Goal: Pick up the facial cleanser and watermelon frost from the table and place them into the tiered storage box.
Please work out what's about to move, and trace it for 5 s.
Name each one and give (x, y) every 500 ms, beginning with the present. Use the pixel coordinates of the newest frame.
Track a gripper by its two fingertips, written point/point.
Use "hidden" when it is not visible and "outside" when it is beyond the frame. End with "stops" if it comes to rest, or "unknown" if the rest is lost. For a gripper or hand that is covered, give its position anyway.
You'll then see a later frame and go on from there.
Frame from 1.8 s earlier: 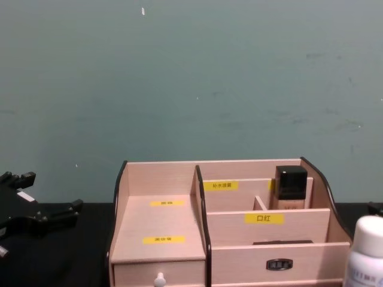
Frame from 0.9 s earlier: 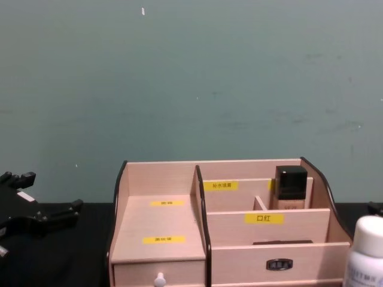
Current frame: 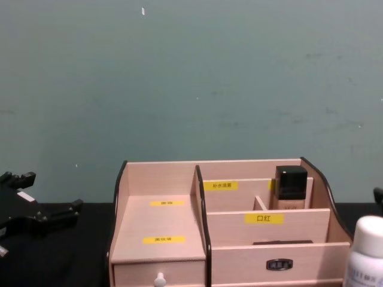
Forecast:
robot's right gripper: (380, 194)/outside outside outside outside outside outside (360, 280)/outside (350, 281)/outside (350, 282)/outside (356, 274)/(378, 252) (356, 273)/(377, 252)

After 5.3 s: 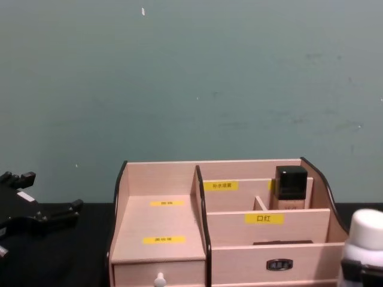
white spray bottle: (361, 280) (354, 244) (332, 193) (292, 162) (264, 149) (245, 149) (243, 149) (241, 154) (239, 169) (239, 183) (240, 190)
robot's right gripper: (349, 269)/(370, 248) (339, 230)/(359, 207) (315, 179)/(336, 157) (276, 149)/(300, 130) (247, 136)/(271, 121) (229, 136)/(253, 122) (228, 133)/(252, 120) (226, 140)/(250, 127) (224, 156)/(246, 144) (224, 172)/(246, 159) (226, 179)/(248, 166)

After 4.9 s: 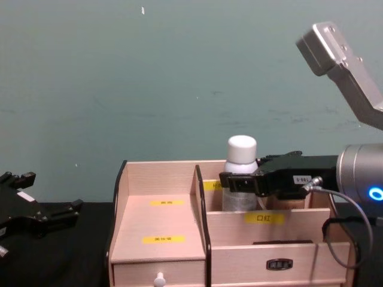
robot's right gripper: (226, 179)/(248, 166) (224, 179)/(250, 164) (227, 163)/(264, 141) (251, 173)/(289, 139) (283, 263)/(324, 212) outside outside outside outside outside outside

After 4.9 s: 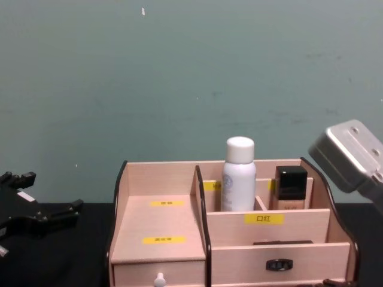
cream jar with blue lid: hidden hidden hidden hidden hidden (254, 280) (230, 266) (199, 239) (184, 221) (177, 210) (173, 206)
robot's right gripper: outside outside outside outside outside outside/(285, 262) (211, 260)/(250, 227) (178, 231)/(218, 203) (160, 211)/(199, 188) (160, 202)/(197, 183) (156, 198)/(193, 180)

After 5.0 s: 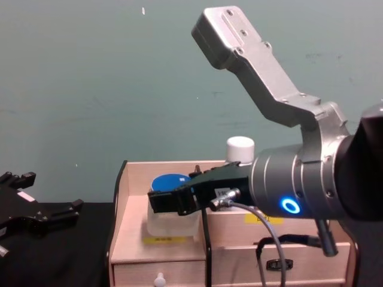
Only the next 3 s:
cream jar with blue lid: (173, 206) (172, 206) (169, 213) stops
robot's right gripper: (156, 198)/(193, 180) (155, 198)/(191, 180) (153, 200)/(194, 179) (150, 197)/(200, 173) (162, 153)/(216, 128) (273, 108)/(328, 84) (351, 128)/outside

